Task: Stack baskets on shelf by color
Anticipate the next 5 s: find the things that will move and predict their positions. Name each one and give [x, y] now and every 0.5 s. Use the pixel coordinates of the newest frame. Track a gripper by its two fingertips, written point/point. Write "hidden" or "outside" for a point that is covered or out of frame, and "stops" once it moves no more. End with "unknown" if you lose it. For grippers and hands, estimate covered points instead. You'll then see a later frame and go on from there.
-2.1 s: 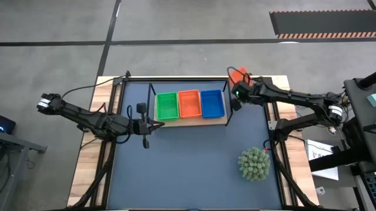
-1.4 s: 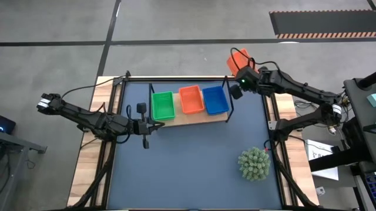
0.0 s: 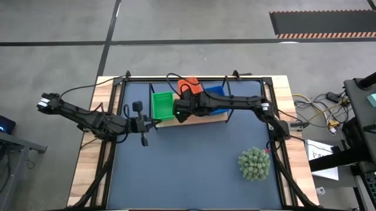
orange plastic basket: [191, 90] [190, 96] [189, 98] [189, 97] [190, 98] [193, 97] [193, 98] [191, 103] stops
robot's right gripper: [190, 104]/[191, 104] [185, 103]/[189, 100] [188, 97]/[188, 97] [184, 96]/[184, 96] [185, 100]/[185, 100] [192, 104]/[192, 104] [189, 107]/[189, 107] [184, 113]/[184, 113] stops

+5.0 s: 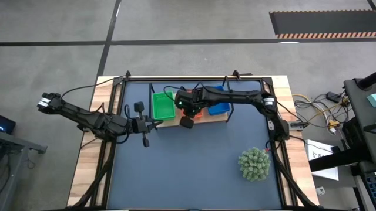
robot's left gripper: [163, 121]/[163, 121] [163, 121]/[163, 121] [163, 121]/[163, 121] [163, 121]/[163, 121] [163, 121]/[163, 121] [154, 136]/[154, 136] [148, 129]/[148, 129] [152, 133]/[152, 133] stops
robot's right gripper: [186, 113]/[186, 113] [207, 103]/[207, 103] [215, 109]/[215, 109] [211, 112]/[211, 112] [210, 108]/[210, 108] [210, 123]/[210, 123] [234, 116]/[234, 116] [242, 119]/[242, 119] stops

